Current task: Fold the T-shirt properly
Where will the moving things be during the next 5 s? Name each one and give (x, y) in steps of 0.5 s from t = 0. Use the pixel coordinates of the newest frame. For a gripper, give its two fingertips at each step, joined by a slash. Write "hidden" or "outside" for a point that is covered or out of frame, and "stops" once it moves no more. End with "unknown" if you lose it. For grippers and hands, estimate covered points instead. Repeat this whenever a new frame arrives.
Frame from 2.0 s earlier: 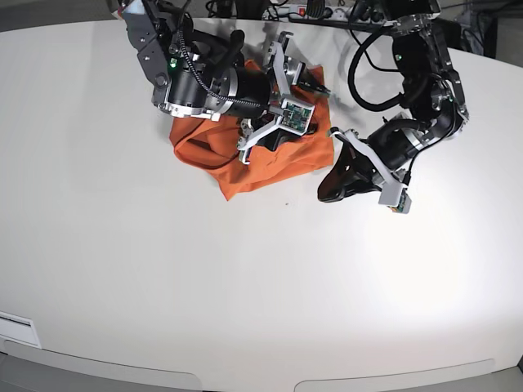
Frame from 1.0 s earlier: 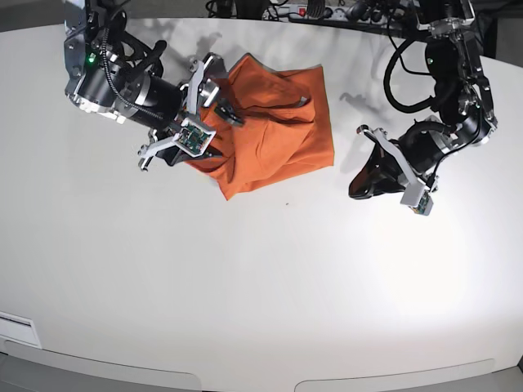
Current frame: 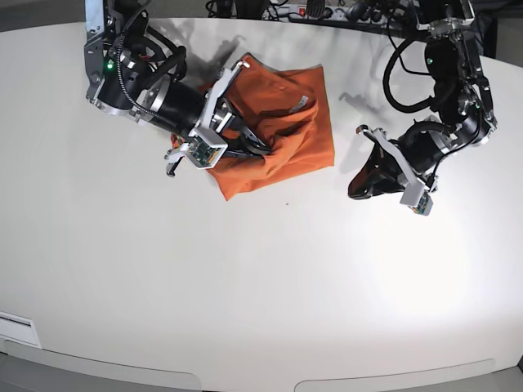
orange T-shirt: (261, 128) (267, 126) (273, 125) (274, 124) (274, 124) (274, 124) (274, 122) (269, 120) (240, 131) (231, 160) (229, 166)
robot's left gripper: (354, 195)/(354, 195) (354, 194)/(354, 194) (367, 188)/(367, 187) (368, 186)/(368, 185) (368, 186)/(368, 185) (363, 185)/(362, 184) (301, 121)/(300, 120) (296, 88)/(296, 88) (271, 131)/(271, 131) (259, 219)/(259, 218) (310, 228)/(310, 227)
robot's right gripper: (272, 150)/(270, 153) (353, 143)/(352, 146) (372, 172)/(354, 207) (294, 82)/(276, 117) (266, 90)/(265, 92) (280, 93)/(277, 98) (274, 192)/(273, 194) (269, 176)/(269, 177) (213, 143)/(212, 145) (174, 126)/(173, 127) (182, 142)/(181, 143)

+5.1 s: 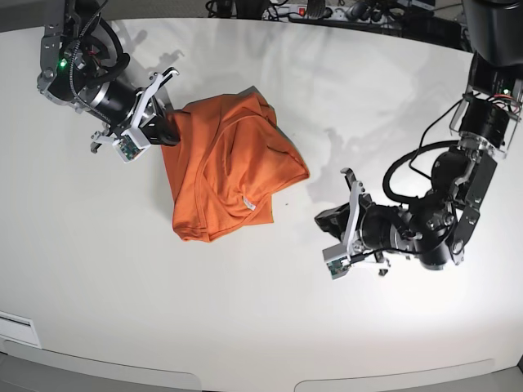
orange T-shirt: (229, 166) (229, 166) (225, 167) (227, 171) (231, 178) (232, 180) stops
robot's left gripper: (322, 222)/(322, 221) (318, 178)/(293, 152) (286, 165)/(285, 164) (293, 205)/(291, 203) (292, 241)/(291, 239) (288, 250)/(286, 249) (304, 247)/(288, 233) (296, 225)/(295, 224) (344, 141)/(343, 140) (371, 19)/(370, 18) outside
robot's right gripper: (182, 142)/(181, 143) (183, 138)/(179, 142) (183, 137)/(178, 141) (183, 136)/(178, 140) (183, 136)/(178, 140) (182, 134)/(178, 138) (185, 135)/(181, 139) (169, 147)/(167, 148) (117, 83)/(115, 84) (94, 2)/(92, 3) outside

